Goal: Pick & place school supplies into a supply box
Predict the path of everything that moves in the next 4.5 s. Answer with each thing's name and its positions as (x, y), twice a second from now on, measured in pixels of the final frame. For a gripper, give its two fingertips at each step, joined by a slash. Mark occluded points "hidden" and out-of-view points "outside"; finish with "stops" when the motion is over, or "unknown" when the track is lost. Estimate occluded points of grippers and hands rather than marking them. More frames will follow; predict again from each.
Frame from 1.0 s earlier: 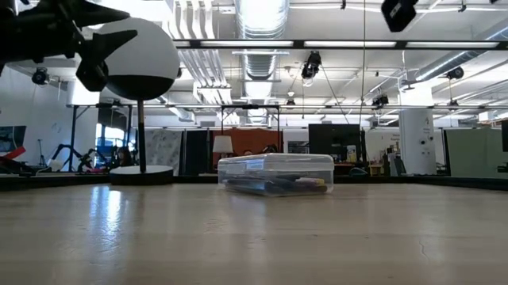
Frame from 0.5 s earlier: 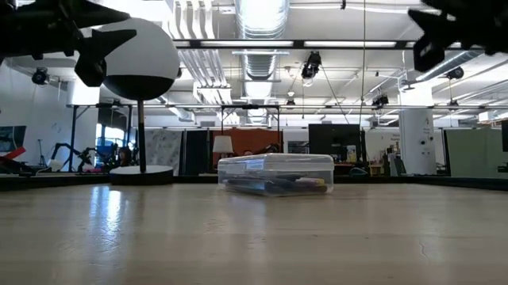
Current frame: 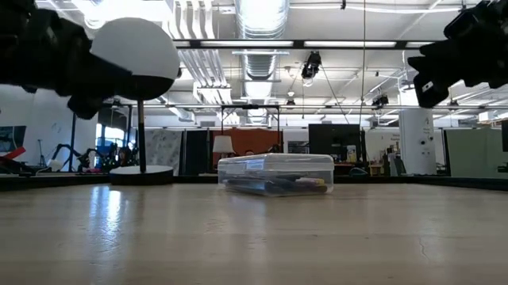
robot's left gripper: (137, 93)/(134, 85) (129, 76)/(125, 66) (131, 98)/(128, 90) (128, 127)/(126, 122) (124, 146)/(121, 143) (123, 150)/(120, 148) stops
robot's right gripper: (419, 54)/(410, 62) (411, 59)/(404, 67) stops

